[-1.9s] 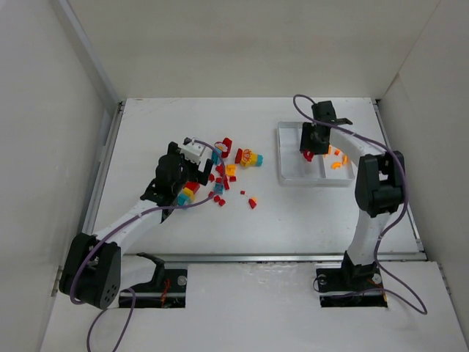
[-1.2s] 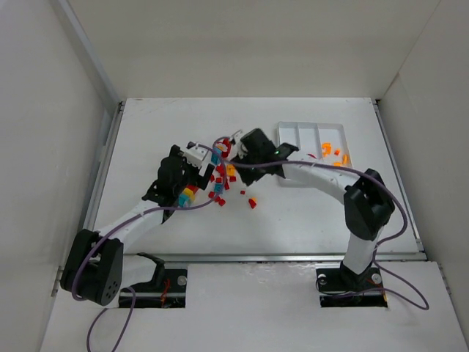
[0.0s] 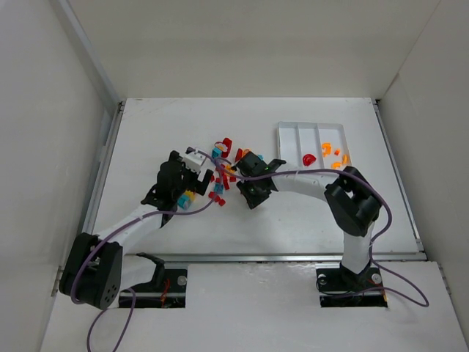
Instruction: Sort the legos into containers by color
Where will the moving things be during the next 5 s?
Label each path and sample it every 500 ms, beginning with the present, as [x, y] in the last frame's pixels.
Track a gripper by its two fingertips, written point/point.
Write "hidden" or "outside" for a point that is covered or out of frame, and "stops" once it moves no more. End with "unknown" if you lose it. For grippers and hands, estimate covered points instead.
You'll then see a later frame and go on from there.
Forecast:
tiny orange lego: hidden [258, 191] [258, 191] [258, 191] [258, 191] [258, 191] hidden hidden hidden hidden [326, 157]
robot's left gripper: [184, 163]/[207, 176] [192, 161]/[211, 175] [230, 123]/[241, 147] [234, 142]/[243, 165] [229, 146]/[238, 169] [216, 151]/[231, 170] [184, 162]/[206, 172] [182, 157]/[204, 168] stops
robot's right gripper: [251, 207]/[254, 205] [264, 190]/[267, 187] [263, 159]/[265, 154] [312, 126]/[317, 125] [302, 145]/[314, 144] [261, 170]/[272, 156] [248, 194]/[258, 183] [253, 195]/[261, 187] [256, 192]/[258, 190] [306, 142]/[309, 142] [327, 150]/[334, 152]

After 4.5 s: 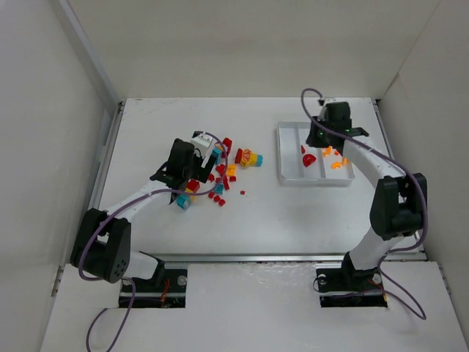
small teal lego: [259, 160] [259, 160] [259, 160] [257, 161] [257, 161] [257, 165] hidden hidden [289, 150] stops
large red lego brick: [239, 155] [239, 155] [239, 155] [235, 155] [230, 153] stops
robot's right gripper: [306, 142]/[310, 142] [327, 150]/[334, 152] [309, 142]/[320, 141] [258, 156]/[262, 148] [256, 159]/[259, 149] [256, 168]/[260, 155] [256, 168]/[258, 162] [264, 151]/[268, 145] [287, 138]/[294, 135] [270, 140]/[288, 129] [251, 82]/[263, 78]

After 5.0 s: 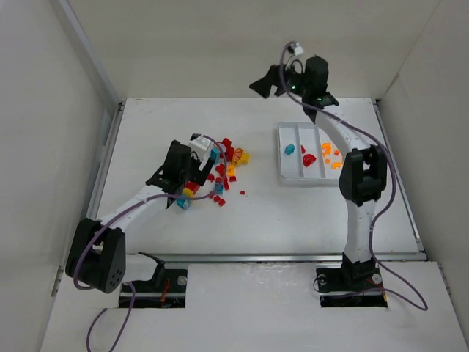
large red lego brick: [229, 153] [229, 153] [229, 153] [229, 153] [229, 153] [231, 155] [238, 143] [243, 149] [241, 154] [237, 155] [234, 149]
rounded yellow lego with orange print: [237, 156] [237, 156] [237, 156] [237, 156] [237, 156] hidden [248, 140] [250, 151] [248, 156] [245, 157] [251, 156]
small yellow lego brick: [245, 158] [245, 158] [245, 158] [245, 158] [245, 158] hidden [257, 142] hidden hidden hidden hidden
robot's left gripper: [179, 158]/[203, 170] [186, 153]/[210, 163] [185, 156]/[210, 165] [185, 158]/[209, 167] [183, 159]/[208, 168] [184, 158]/[208, 167] [196, 136]/[214, 155] [218, 131]/[224, 158] [236, 142]/[238, 170] [237, 154]/[238, 165] [232, 149]/[234, 157]
robot's right gripper: [249, 86]/[262, 80] [250, 102]/[271, 96] [253, 97]/[274, 87] [226, 158]/[244, 146] [236, 162]/[253, 150] [238, 161]/[250, 152] [249, 143]/[262, 133] [248, 157]/[258, 147] [243, 161]/[254, 149] [243, 164]/[253, 153] [249, 163]/[261, 154]

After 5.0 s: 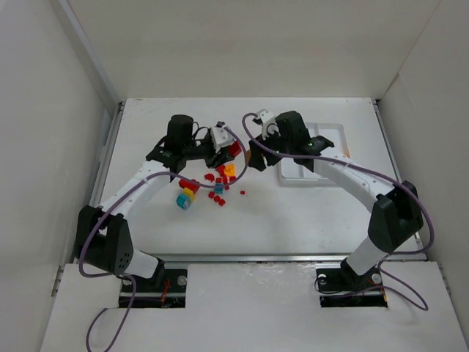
large red lego brick: [234, 149] [228, 147] [229, 152] [233, 157] [238, 161] [249, 152] [290, 134] [307, 136] stops
rounded yellow lego with orange print: [251, 155] [252, 176] [253, 180] [253, 180] [253, 180] [253, 180] [253, 180] [253, 180] [253, 180] [253, 180] [244, 181]
small yellow lego brick: hidden [259, 176] [260, 177] [260, 177] [260, 177] [260, 177] [260, 177] [260, 177] [260, 177] [260, 177] [249, 184]
robot's left gripper: [232, 149]/[234, 156] [225, 147]/[229, 154] [228, 153]/[230, 161] [235, 159]/[236, 168] [240, 162]/[240, 172] [240, 150]/[240, 181] [217, 143]/[231, 167] [203, 142]/[222, 162] [202, 142]/[222, 161] [205, 142]/[224, 161] [202, 148]/[221, 167]
robot's right gripper: [249, 163]/[261, 154] [251, 179]/[263, 173] [262, 166]/[276, 153] [250, 169]/[252, 144] [238, 170]/[237, 156] [239, 164]/[239, 154] [298, 126]/[306, 124] [308, 131]/[316, 131] [304, 137]/[320, 136] [258, 169]/[267, 151] [264, 177]/[264, 158]

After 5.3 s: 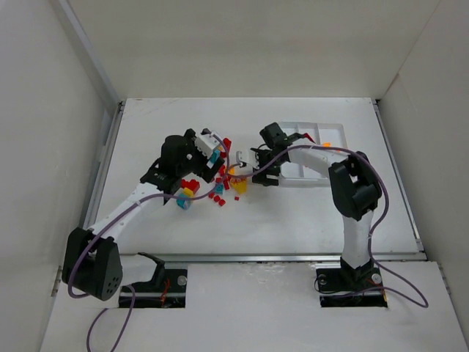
rounded yellow lego with orange print: [238, 183] [238, 182] [237, 183] [236, 182] [234, 181] [228, 181] [222, 181] [223, 183] [221, 176] hidden hidden
small yellow lego brick: [241, 188] [240, 188] [240, 188] hidden hidden hidden [228, 181] [229, 183] [269, 177] [312, 152] [338, 138]
robot's left gripper: [200, 147]/[220, 166] [196, 150]/[216, 168] [175, 158]/[201, 167] [166, 164]/[194, 169] [169, 163]/[194, 169] [201, 159]/[212, 184] [224, 160]/[223, 183] [229, 177]/[227, 186] [217, 166]/[217, 175] [221, 163]/[223, 171] [228, 158]/[231, 166]
robot's right gripper: [264, 186]/[263, 167] [254, 185]/[257, 167] [235, 178]/[252, 166] [235, 190]/[250, 183] [237, 188]/[244, 185] [235, 172]/[240, 168] [228, 190]/[231, 186] [227, 191]/[230, 187] [265, 175]/[269, 174] [308, 150]/[314, 151] [330, 135]/[345, 137]

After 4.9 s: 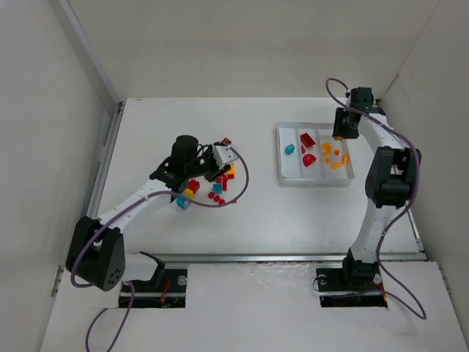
rounded yellow lego with orange print: hidden [230, 156] [239, 159] [237, 159] [235, 158] [237, 155] [239, 152] [308, 132] [332, 152] [338, 159] hidden
robot's left gripper: [227, 159]/[231, 167] [231, 152]/[234, 160] [244, 157]/[245, 166] [246, 159]/[246, 169] [242, 158]/[242, 167] [242, 157]/[243, 170] [242, 147]/[244, 178] [214, 140]/[233, 159] [210, 143]/[231, 162] stops
robot's right gripper: [333, 136]/[343, 137] [315, 133]/[336, 130] [251, 160]/[256, 136] [241, 169]/[242, 152] [237, 166]/[237, 156] [237, 165]/[237, 156] [242, 157]/[244, 148] [327, 139]/[335, 139] [334, 151]/[342, 152] [328, 150]/[345, 150] [312, 138]/[328, 133]

